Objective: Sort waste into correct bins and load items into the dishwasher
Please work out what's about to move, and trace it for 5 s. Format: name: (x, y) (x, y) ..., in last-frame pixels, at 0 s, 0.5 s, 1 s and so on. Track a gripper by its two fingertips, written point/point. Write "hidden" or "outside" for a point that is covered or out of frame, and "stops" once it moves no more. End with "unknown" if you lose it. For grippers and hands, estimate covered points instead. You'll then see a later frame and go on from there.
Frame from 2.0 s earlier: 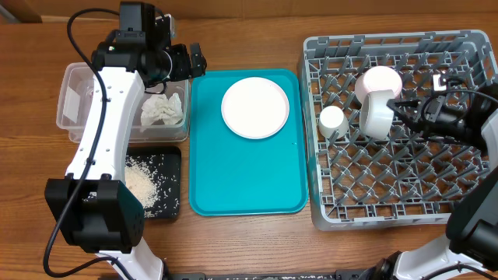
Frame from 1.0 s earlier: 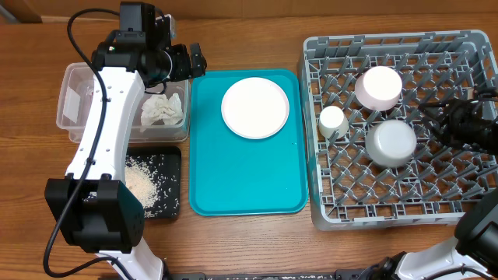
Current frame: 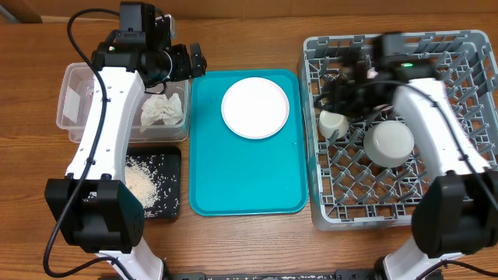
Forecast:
pale pink plate: (255, 108) (255, 108) (255, 108) (249, 115) (240, 125) (239, 127) stops
robot's right gripper: (311, 109)/(325, 115) (274, 93)/(291, 93) (267, 98)/(281, 98) (236, 141)/(246, 139) (231, 157)/(241, 154) (250, 124)/(261, 123) (264, 111)/(274, 111) (267, 124)/(277, 123) (271, 128)/(277, 127) stops

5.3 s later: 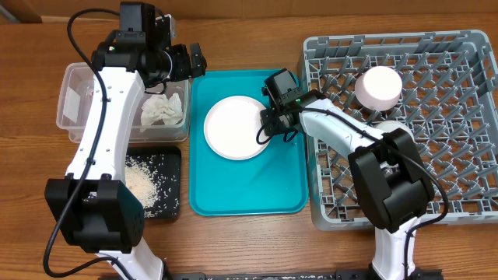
pale pink plate: (237, 128) (239, 130) (273, 109) (369, 94) (407, 97) (393, 101) (380, 104) (371, 101) (370, 103) stops
robot's right gripper: (271, 128)/(275, 127) (272, 128)/(273, 128) (307, 100)/(307, 100) (434, 95)/(434, 95) (460, 82)/(460, 82) (424, 88)/(424, 88) (413, 90)/(413, 89) (383, 86)/(408, 83) (350, 64)/(398, 62) (337, 86)/(382, 83) (336, 86)/(382, 83)

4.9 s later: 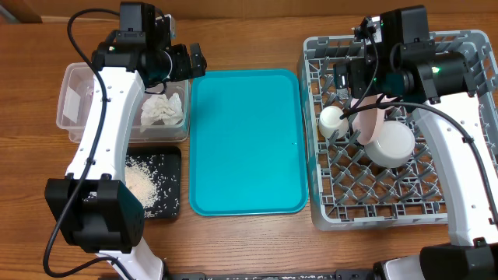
robot's left gripper: (170, 72)/(205, 64) (170, 72)/(205, 64) (170, 72)/(205, 64) (170, 72)/(205, 64) (171, 72)/(206, 64) (172, 72)/(207, 64) (172, 72)/(207, 64) (172, 72)/(207, 64) (172, 72)/(207, 64) (172, 72)/(207, 64) (159, 85)/(198, 76)
robot's right gripper: (336, 86)/(382, 83) (363, 77)/(418, 74) (430, 183)/(496, 171) (376, 156)/(420, 152) (362, 154)/(398, 154) (367, 153)/(402, 156) (360, 155)/(397, 156) (356, 159)/(392, 159) stops

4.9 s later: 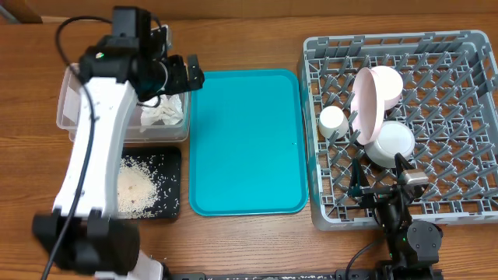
robot's left gripper: (166, 87)/(203, 78) (144, 144)/(186, 138) (150, 157)/(189, 157) (149, 160)/(189, 163) (151, 164)/(189, 167) stops

